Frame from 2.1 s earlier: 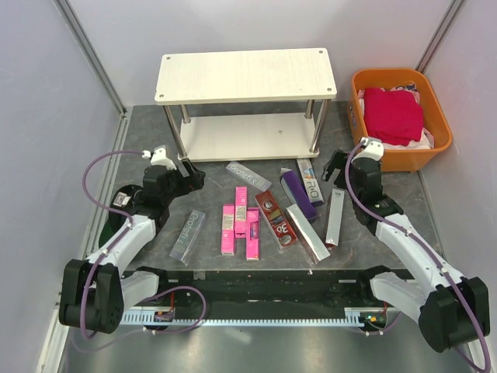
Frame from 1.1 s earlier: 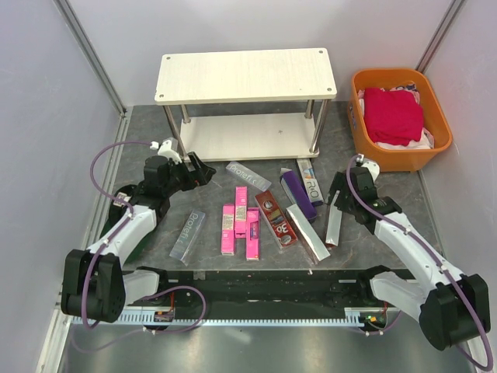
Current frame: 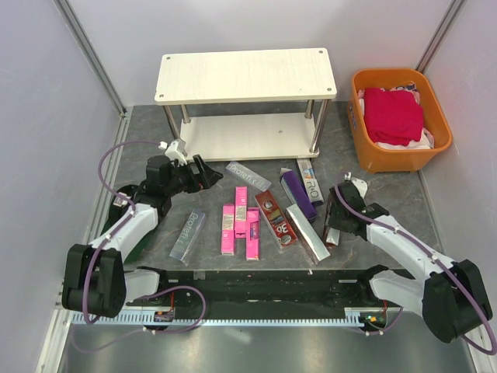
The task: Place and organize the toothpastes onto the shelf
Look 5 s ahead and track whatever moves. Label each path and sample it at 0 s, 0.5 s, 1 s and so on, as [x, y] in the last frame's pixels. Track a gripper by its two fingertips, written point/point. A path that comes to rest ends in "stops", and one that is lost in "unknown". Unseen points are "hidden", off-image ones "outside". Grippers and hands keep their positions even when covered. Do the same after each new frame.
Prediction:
red and silver toothpaste box: [333, 217] [314, 186] [264, 191] [251, 188] [249, 188] [247, 185] [245, 185] [237, 181] [220, 162] [214, 134] [203, 126]
robot's left gripper: [205, 178]/[221, 175] [214, 169]/[227, 169] [234, 167]/[241, 169] [251, 172]/[254, 176] [254, 175]/[254, 177] [249, 170]/[249, 172] [247, 171]/[248, 173] [217, 162]/[231, 160] [190, 165]/[209, 161] [182, 164]/[201, 161] [180, 164]/[200, 161]
robot's right gripper: [329, 221]/[338, 224] [312, 187]/[320, 188] [266, 201]/[271, 199] [252, 195]/[255, 193] [248, 196]/[252, 194] [249, 200]/[259, 195] [253, 204]/[256, 202] [245, 199]/[249, 198] [228, 182]/[232, 181] [217, 146]/[220, 148] [205, 142]/[208, 145]

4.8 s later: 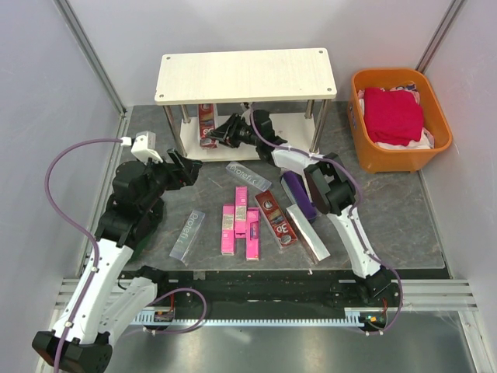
red and silver toothpaste box: [207, 121] [197, 133] [203, 134] stops
robot's left gripper: [180, 164]/[200, 161] [180, 164]/[200, 161] [181, 164]/[200, 161] [184, 167]/[203, 163] [186, 168]/[205, 164] [187, 168]/[206, 165] [187, 169]/[206, 167] [198, 178]/[217, 174] [210, 181]/[228, 178] [220, 183]/[236, 181] [221, 183]/[237, 180]
robot's right gripper: [208, 137]/[211, 139] [198, 143]/[204, 149] [199, 140]/[211, 149] [199, 145]/[217, 150] [206, 150]/[225, 152] [204, 149]/[215, 151] [208, 151]/[223, 153] [235, 167]/[257, 166] [272, 191]/[298, 187] [293, 214]/[318, 210] [299, 229]/[314, 226]

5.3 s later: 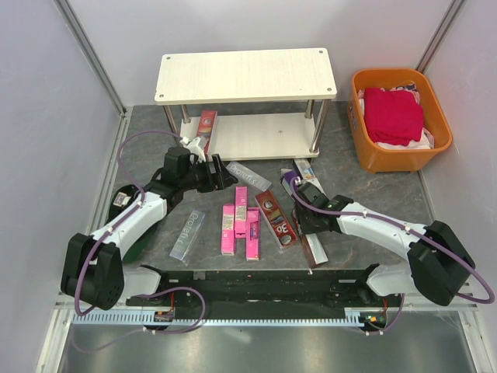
red and silver toothpaste box: [309, 236] [293, 224] [272, 210] [256, 197] [251, 200] [249, 195] [248, 191] [248, 189] [244, 178] [236, 157] [226, 139]
robot's left gripper: [221, 183]/[237, 180] [221, 183]/[237, 180] [236, 179]/[247, 180] [244, 177]/[249, 180] [248, 179]/[249, 180] [243, 171]/[244, 172] [243, 168]/[244, 169] [243, 168]/[245, 169] [220, 162]/[235, 158] [186, 166]/[207, 159] [181, 169]/[203, 162]
robot's right gripper: [300, 230]/[310, 229] [285, 216]/[293, 215] [263, 201]/[269, 200] [250, 189]/[253, 189] [244, 194]/[248, 194] [246, 195]/[257, 193] [252, 206]/[260, 202] [256, 210]/[259, 208] [251, 200]/[255, 199] [241, 174]/[245, 175] [229, 153]/[233, 156]

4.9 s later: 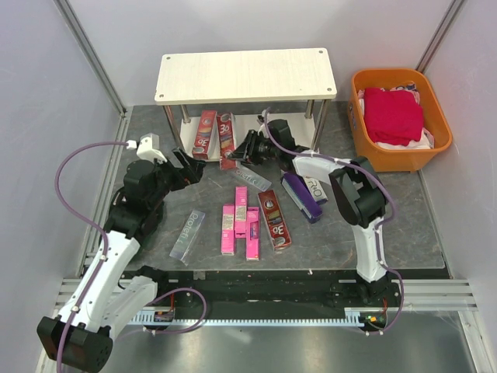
red and silver toothpaste box: [227, 141] [224, 131] [219, 130] [221, 132] stops
red and silver toothpaste box: [274, 220] [274, 220] [274, 220] [274, 220] [274, 220] [274, 220] [274, 220] [274, 220] [274, 220] [273, 217] [271, 210]
robot's left gripper: [182, 168]/[203, 161] [180, 169]/[201, 162] [178, 170]/[200, 163] [181, 172]/[202, 165] [183, 174]/[205, 167] [192, 177]/[213, 171] [208, 185]/[228, 181] [227, 195]/[248, 194] [231, 198]/[251, 197] [230, 195]/[251, 194] [232, 192]/[251, 189]
robot's right gripper: [230, 157]/[234, 159] [225, 144]/[229, 147] [220, 144]/[223, 147] [221, 141]/[236, 149] [229, 148]/[247, 153] [239, 168]/[259, 172] [253, 177]/[275, 177] [265, 195]/[288, 194] [261, 213]/[285, 207] [270, 228]/[287, 224] [269, 223]/[284, 220]

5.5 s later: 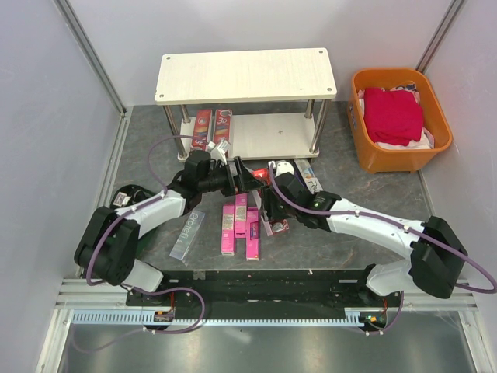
red and silver toothpaste box: [269, 202] [263, 198] [245, 190] [232, 185] [229, 185] [229, 184] [236, 179] [239, 160] [241, 139] [237, 131] [235, 130]
robot's left gripper: [250, 189]/[263, 185] [255, 184]/[259, 182] [238, 175]/[240, 174] [223, 170]/[225, 169] [224, 168]/[225, 167] [224, 169]/[224, 167] [202, 168]/[216, 160] [186, 175]/[204, 167] [186, 179]/[204, 170] stops
robot's right gripper: [261, 212]/[276, 208] [254, 208]/[268, 204] [241, 201]/[264, 193] [241, 196]/[257, 188] [237, 205]/[247, 198] [238, 205]/[242, 201] [245, 196]/[250, 195] [244, 170]/[249, 172] [244, 147]/[249, 150] [239, 141]/[244, 144] [234, 137]/[244, 145]

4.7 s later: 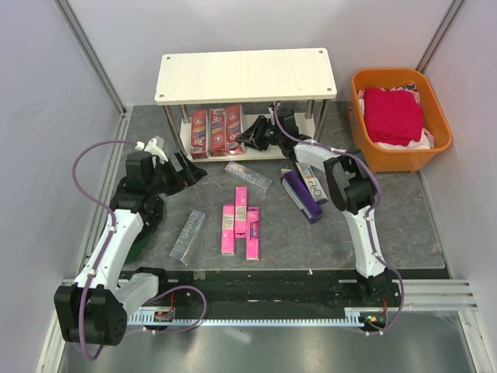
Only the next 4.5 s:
purple toothpaste box: [301, 197] [301, 197] [301, 197] [301, 197] [301, 197] [301, 197] [296, 199] [290, 200] [277, 194] [260, 188]
robot's left gripper: [186, 181]/[205, 172] [188, 182]/[206, 173] [192, 185]/[209, 176] [205, 194]/[224, 186] [214, 191]/[233, 185] [215, 192]/[234, 186] [216, 191]/[235, 185] [217, 190]/[236, 184] [226, 185]/[241, 181] [240, 176]/[247, 177]
robot's right gripper: [237, 140]/[242, 144] [234, 137]/[248, 146] [242, 147]/[258, 154] [251, 173]/[273, 174] [284, 185]/[310, 183] [291, 198]/[315, 194] [288, 199]/[304, 196] [285, 210]/[296, 208] [274, 199]/[285, 197] [246, 201]/[252, 198]

